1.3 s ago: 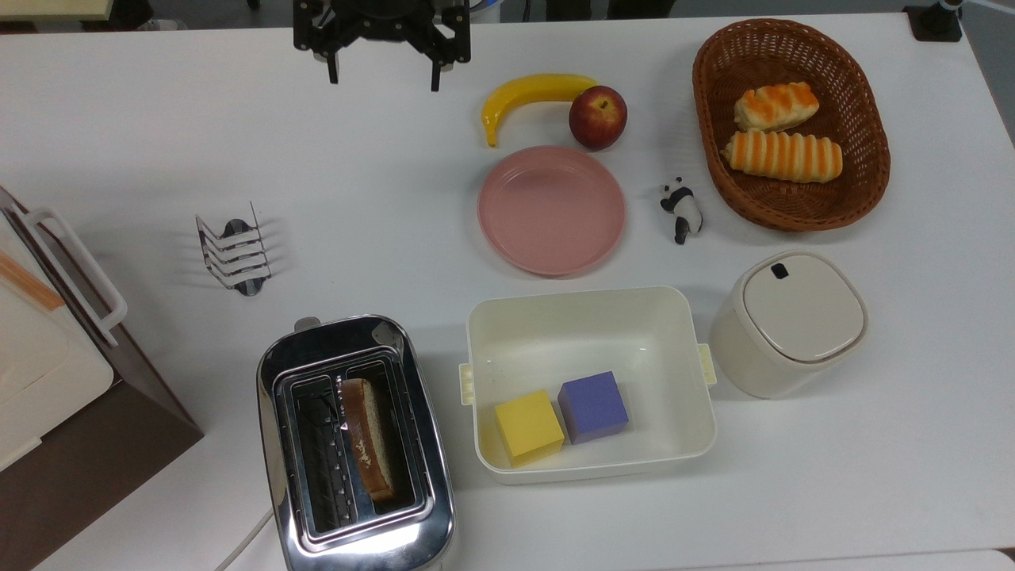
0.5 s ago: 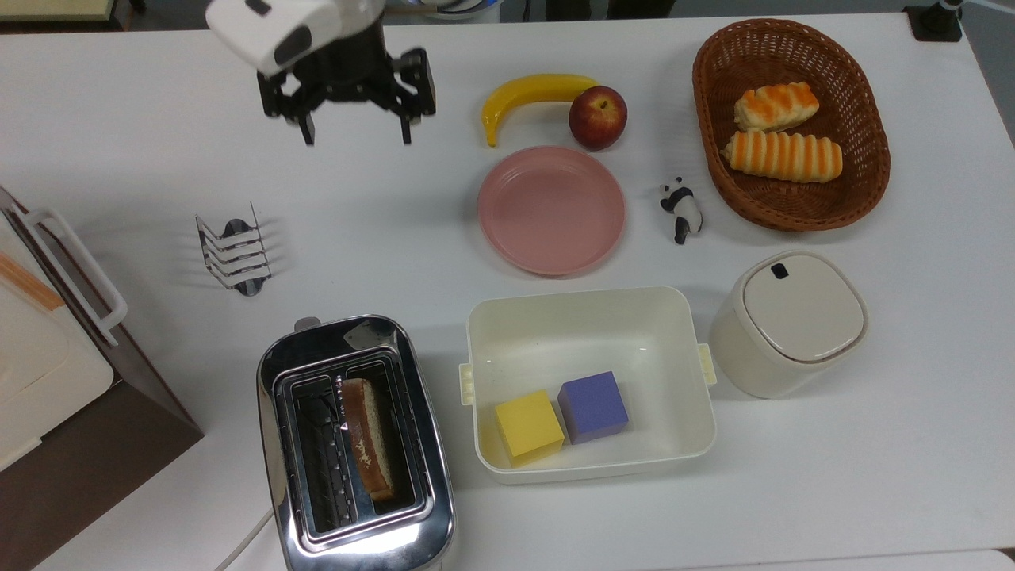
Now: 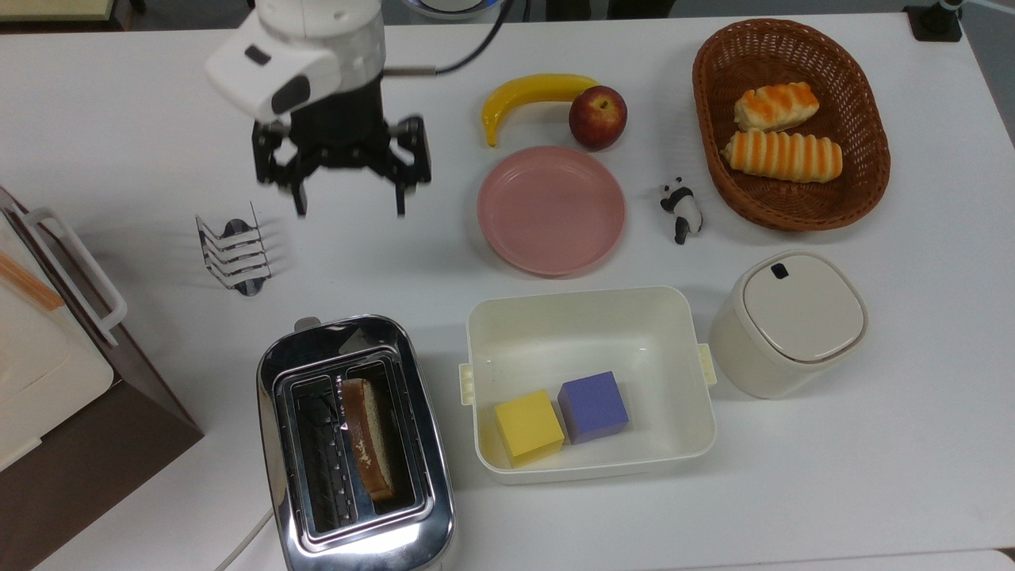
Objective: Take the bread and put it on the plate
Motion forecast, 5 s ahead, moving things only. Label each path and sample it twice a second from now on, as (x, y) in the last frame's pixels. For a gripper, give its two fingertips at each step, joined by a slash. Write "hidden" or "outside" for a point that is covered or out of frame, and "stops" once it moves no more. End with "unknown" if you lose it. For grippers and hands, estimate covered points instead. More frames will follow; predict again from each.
slice of bread: (368, 436) (368, 436) (368, 436) (361, 434) (354, 431) (365, 327) (432, 201) (507, 140) (547, 132) (557, 167) (544, 213)
gripper: (305, 211)/(396, 211) (286, 295)/(381, 294) (293, 380)/(382, 380) (352, 422)/(373, 421) (335, 405)/(349, 405) (343, 307)/(357, 307) (425, 171)/(437, 169) (497, 121)/(508, 119) (549, 119)/(557, 116) (569, 165)/(588, 158) (528, 183)/(597, 158)

